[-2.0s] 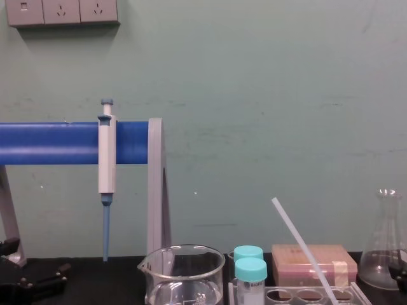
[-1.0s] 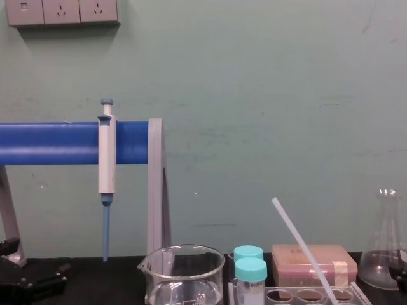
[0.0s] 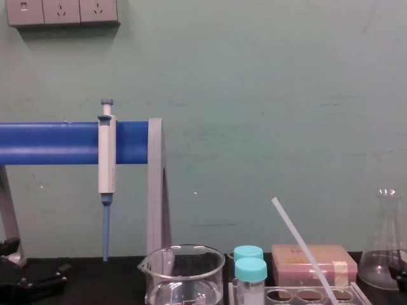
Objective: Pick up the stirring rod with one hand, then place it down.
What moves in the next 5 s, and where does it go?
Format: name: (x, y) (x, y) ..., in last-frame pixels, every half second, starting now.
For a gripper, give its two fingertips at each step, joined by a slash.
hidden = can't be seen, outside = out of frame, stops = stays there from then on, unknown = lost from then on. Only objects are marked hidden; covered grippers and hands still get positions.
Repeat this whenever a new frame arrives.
right black gripper: (390, 270)/(406, 236) (385, 266)/(406, 233) (357, 259)/(381, 226) (328, 253)/(356, 219) (306, 247)/(334, 213) (295, 241)/(320, 208) (283, 235)/(306, 203) (278, 232)/(300, 201) (279, 230)/(298, 203) (281, 227)/(296, 206) (285, 224)/(295, 209)

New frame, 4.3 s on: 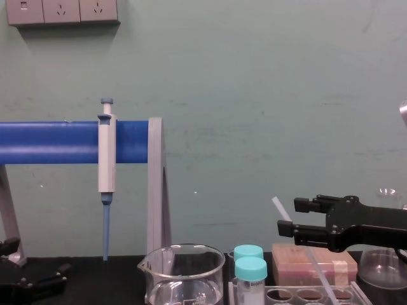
translucent white stirring rod: (314, 264) (316, 264) (319, 264) (322, 264) (321, 238) (319, 202) (318, 163) (336, 162) (354, 165) (366, 178) (368, 179)
right black gripper: (280, 228)/(296, 205) (283, 225)/(295, 208) (287, 222)/(295, 211) (291, 219)/(294, 213) (293, 189)/(296, 184) (294, 149)/(298, 144) (300, 106)/(305, 102) (318, 105)/(325, 100) (336, 106)/(343, 101) (348, 117)/(356, 113) (349, 118)/(358, 113)

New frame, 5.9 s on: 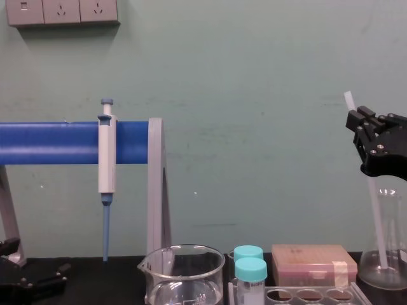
translucent white stirring rod: (369, 180) (370, 180) (370, 180) (370, 180) (370, 180) (360, 185) (347, 191) (330, 202) (314, 212) (315, 220) (316, 239)
right black gripper: (350, 119)/(359, 114) (350, 120)/(359, 115) (350, 120)/(359, 115) (350, 120)/(359, 115) (350, 120)/(359, 115) (339, 127)/(348, 122) (326, 135)/(334, 130) (310, 147)/(317, 142) (294, 158)/(301, 153) (294, 167)/(301, 162) (293, 188)/(300, 184)

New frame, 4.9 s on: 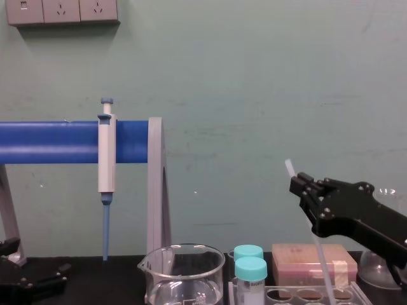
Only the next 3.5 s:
translucent white stirring rod: (316, 236) (318, 249) (320, 254) (319, 257) (317, 264) stops
right black gripper: (293, 184)/(300, 180) (294, 200)/(300, 195) (295, 205)/(301, 200) (290, 206)/(303, 197) (279, 209)/(309, 192) (291, 207)/(335, 188) (333, 193)/(386, 184) (357, 229)/(406, 217)

